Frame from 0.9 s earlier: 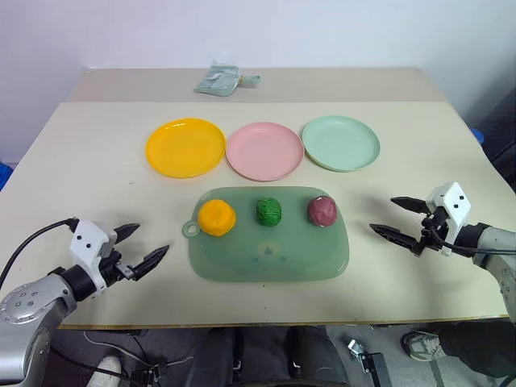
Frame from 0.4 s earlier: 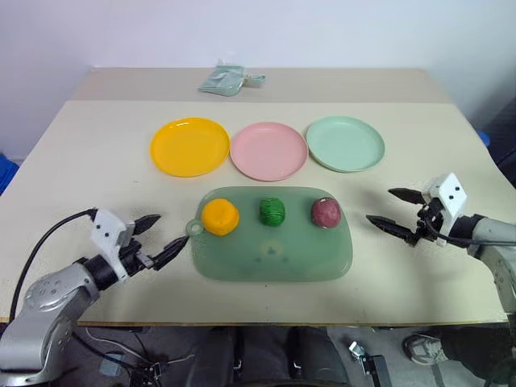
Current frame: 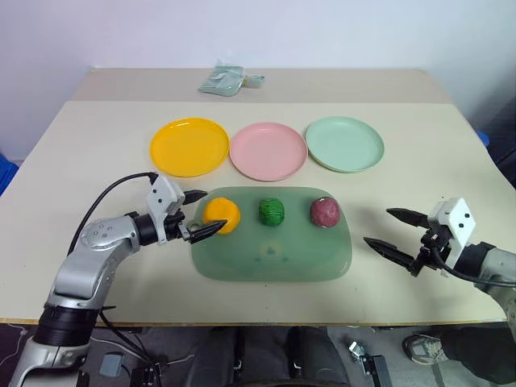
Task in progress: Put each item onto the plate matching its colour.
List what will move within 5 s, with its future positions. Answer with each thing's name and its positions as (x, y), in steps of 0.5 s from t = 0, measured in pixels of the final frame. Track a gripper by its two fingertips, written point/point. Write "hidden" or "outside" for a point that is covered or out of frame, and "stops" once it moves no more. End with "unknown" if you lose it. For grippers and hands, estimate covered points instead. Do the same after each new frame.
orange-yellow ball: (221, 216) (235, 202) (246, 188) (246, 184) (206, 146) (177, 145) (164, 152) (168, 151) (168, 150) (163, 152) (167, 151)
green textured ball: (272, 211) (272, 211) (274, 211) (273, 211) (274, 211) (274, 211) (270, 210) (272, 202) (316, 125) (340, 155) (342, 155)
purple-red ball: (325, 212) (326, 212) (328, 213) (327, 212) (328, 212) (328, 212) (323, 211) (339, 205) (325, 197) (328, 199) (319, 193)
left gripper: (208, 193)/(227, 221) (218, 203)/(229, 219) (207, 184)/(225, 203) (237, 171)/(254, 192) (203, 137)/(223, 150) (167, 138)/(193, 143) (178, 173)/(205, 197) (216, 211)/(235, 244) (217, 207)/(238, 237) (220, 203)/(244, 232) (223, 204)/(245, 234)
right gripper: (385, 210)/(363, 237) (376, 215)/(352, 243) (370, 208)/(346, 237) (366, 209)/(342, 238) (366, 209)/(342, 238) (359, 201)/(335, 231) (293, 185)/(272, 219) (279, 196)/(268, 214) (322, 117)/(304, 131) (344, 126)/(320, 142) (325, 163)/(306, 181)

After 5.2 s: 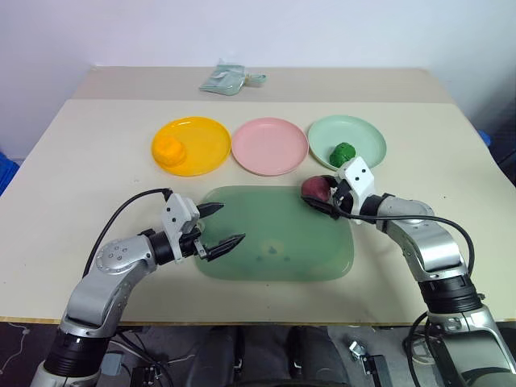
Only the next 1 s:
purple-red ball: (316, 191) (276, 148) (276, 153)
left gripper: (224, 205)/(246, 235) (185, 202)/(214, 223) (138, 206)/(173, 223)
right gripper: (317, 177)/(301, 197) (287, 145)/(273, 158) (348, 173)/(330, 200)

